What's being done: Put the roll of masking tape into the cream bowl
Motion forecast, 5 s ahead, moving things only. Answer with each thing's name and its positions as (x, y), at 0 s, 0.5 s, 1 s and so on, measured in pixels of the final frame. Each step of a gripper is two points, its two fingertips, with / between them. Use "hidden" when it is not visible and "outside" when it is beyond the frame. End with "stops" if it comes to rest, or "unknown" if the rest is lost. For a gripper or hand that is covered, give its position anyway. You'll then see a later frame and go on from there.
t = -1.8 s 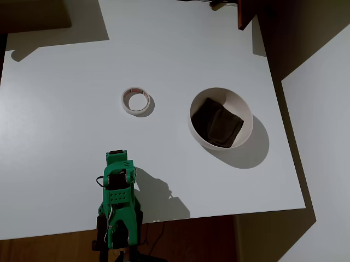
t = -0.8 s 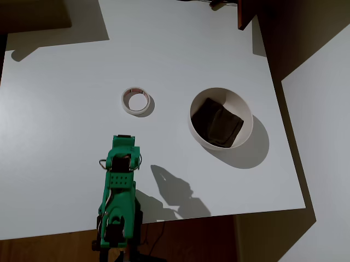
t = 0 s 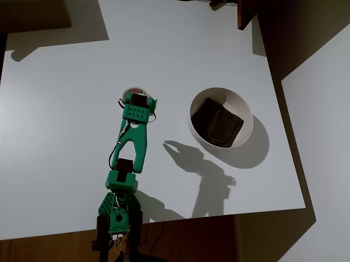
roll of masking tape: (136, 101) (136, 101) (136, 101) (136, 101) (136, 101) (136, 101) (136, 101) (136, 101) (136, 101) (135, 98) (141, 93)
gripper: (140, 119)/(140, 117) (137, 121)/(138, 113) (143, 121)/(145, 109) (139, 119)/(140, 107) (136, 119)/(137, 106) (139, 119)/(140, 106) (137, 119)/(138, 107) (136, 119)/(137, 108) (136, 116)/(136, 111) (135, 114)/(135, 113) (136, 98)/(137, 96)

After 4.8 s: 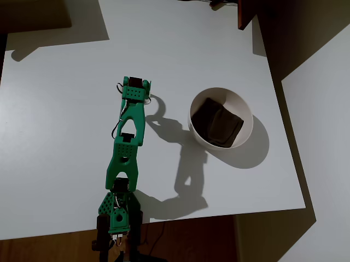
roll of masking tape: (135, 95) (152, 90) (169, 85) (230, 104) (233, 116) (219, 119) (216, 122) stops
gripper: (136, 105)/(136, 104) (134, 93)/(134, 90) (166, 104)/(166, 102) (227, 118)/(229, 117) (225, 128)/(227, 127) (213, 131)/(215, 129) (220, 129)/(227, 123) (217, 117)/(217, 117) (157, 106)/(157, 106) (119, 130)/(119, 130) (119, 139)/(119, 139)

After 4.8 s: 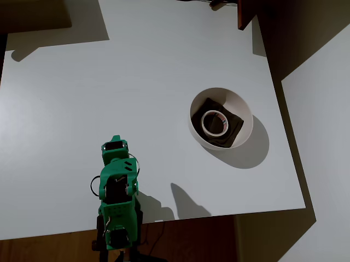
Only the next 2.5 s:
gripper: (119, 137)/(119, 137) (119, 143)/(119, 143) (119, 151)/(119, 151) (119, 156)/(119, 156) (119, 156)/(119, 155) unknown

